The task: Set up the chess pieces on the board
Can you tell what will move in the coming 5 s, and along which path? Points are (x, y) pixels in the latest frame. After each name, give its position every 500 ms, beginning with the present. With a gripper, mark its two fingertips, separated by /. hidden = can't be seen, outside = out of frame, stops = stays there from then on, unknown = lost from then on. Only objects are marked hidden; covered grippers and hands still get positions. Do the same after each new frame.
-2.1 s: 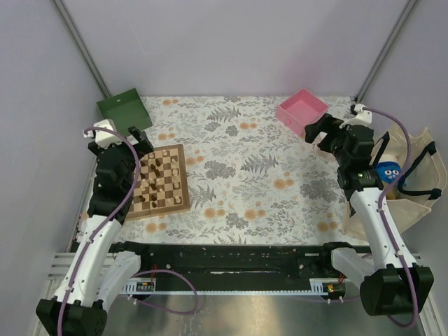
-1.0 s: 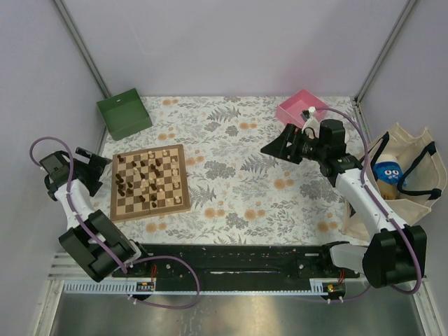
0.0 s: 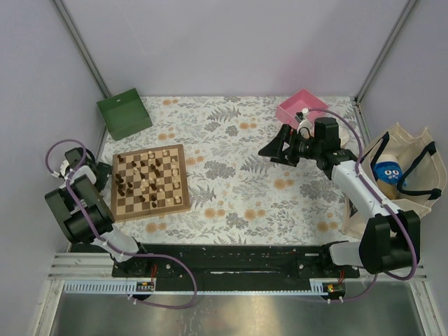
wooden chessboard: (149, 182) (153, 182) (157, 181) (159, 181) (159, 181) (159, 181) (163, 180) (174, 178) (188, 177) (201, 175) (211, 173)
light wooden chess piece: (137, 171) (141, 170) (145, 169) (146, 169) (146, 169) (147, 169) (151, 168) (162, 166) (175, 164) (188, 163) (198, 161)
light wooden chess piece: (151, 181) (155, 181) (159, 181) (161, 181) (161, 181) (162, 181) (165, 180) (177, 178) (190, 175) (203, 173) (214, 171)
light wooden chess piece: (151, 155) (156, 154) (160, 154) (161, 155) (162, 155) (162, 154) (167, 153) (178, 151) (191, 149) (202, 148) (211, 146)
robot's left gripper: (101, 196)/(109, 174) (103, 195)/(110, 175) (113, 192)/(122, 173) (118, 196)/(127, 176) (109, 198)/(117, 177) (115, 193)/(123, 173) (125, 188)/(133, 169) (134, 182)/(142, 162) (149, 180)/(158, 161) (162, 181)/(172, 164) (176, 179)/(185, 163)
robot's right gripper: (259, 153)/(270, 159) (259, 154)/(270, 161) (260, 154)/(272, 161) (254, 171)/(266, 181) (253, 169)/(264, 178) (252, 169)/(263, 179) (251, 169)/(262, 180) (251, 169)/(262, 180) (250, 169)/(261, 179) (247, 173)/(258, 184) (247, 172)/(259, 182)

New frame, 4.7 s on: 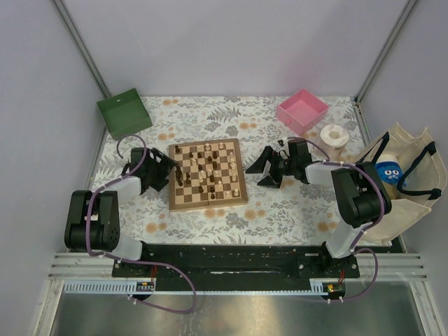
wooden chessboard: (206, 174) (216, 172) stops
robot's left gripper: (169, 180)/(179, 163) (178, 180)/(187, 164) (162, 189)/(175, 172) (153, 175)/(170, 160) (156, 148)/(176, 140) (146, 164)/(168, 156) (131, 175)/(156, 166) (122, 179)/(148, 170) stops
robot's right gripper: (246, 172)/(257, 182) (251, 169)/(264, 178) (256, 155)/(273, 159) (258, 148)/(278, 151) (254, 133)/(275, 134) (249, 151)/(265, 151) (229, 159)/(242, 156) (205, 153)/(213, 150) (198, 158)/(204, 154) stops

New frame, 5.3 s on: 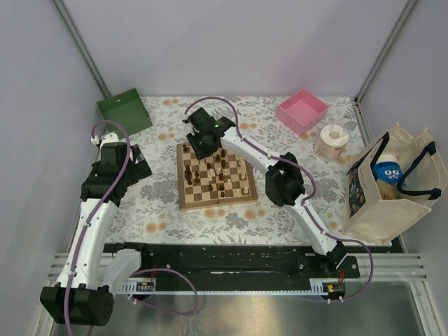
light wooden chess piece: (202, 161) (202, 161) (204, 152) (234, 129) (237, 139) (237, 145) (238, 148) (238, 148) (238, 148) hidden hidden
robot's right gripper: (198, 159)/(204, 156) (200, 160)/(203, 158) (204, 149)/(205, 148) (233, 124)/(234, 123) (237, 137)/(238, 136) (238, 143)/(239, 142) (238, 145)/(239, 145) (236, 146)/(241, 145) (232, 137)/(239, 135) (217, 166)/(223, 163) (215, 167)/(222, 164)

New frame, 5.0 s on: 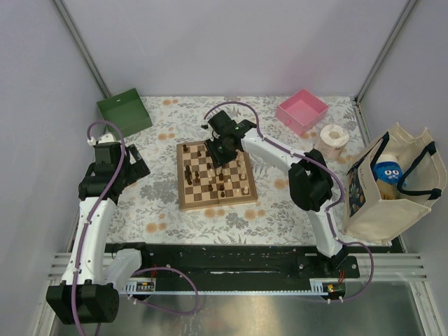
light wooden chess piece: (218, 171) (218, 171) (218, 171) (220, 169) (227, 164) (241, 173) (243, 177) (244, 180) (244, 183) stops
robot's right gripper: (215, 167)/(222, 164) (214, 168)/(220, 165) (215, 170)/(221, 167) (218, 170)/(220, 169) (225, 160)/(226, 159) (243, 172)/(245, 171) (243, 175)/(244, 174) (243, 178)/(245, 177) stops

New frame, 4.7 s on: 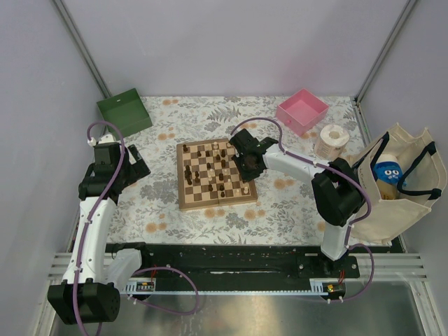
light wooden chess piece: (215, 146) (215, 146) (215, 146) (215, 146) (215, 146) (215, 146) (215, 146) (216, 142) (221, 133) (232, 130) (236, 133)
robot's right gripper: (245, 181)/(247, 180) (241, 180)/(249, 177) (230, 155)/(240, 151) (209, 141)/(219, 137) (212, 145)/(220, 142) (213, 145)/(221, 142) (213, 145)/(217, 143) (213, 143)/(216, 143) (216, 135)/(219, 134) (234, 124)/(237, 123) (235, 129)/(238, 129)

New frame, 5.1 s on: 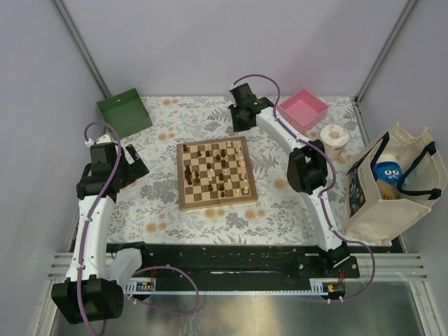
light wooden chess piece: (237, 134) (237, 139) (237, 140) stops
robot's right gripper: (235, 131)/(238, 131) (236, 137)/(238, 136) (235, 138)/(238, 138) (236, 139)/(238, 139) (235, 140)/(239, 140) (231, 128)/(237, 127) (221, 137)/(227, 135) (213, 145)/(219, 143) (214, 150)/(219, 147) stops

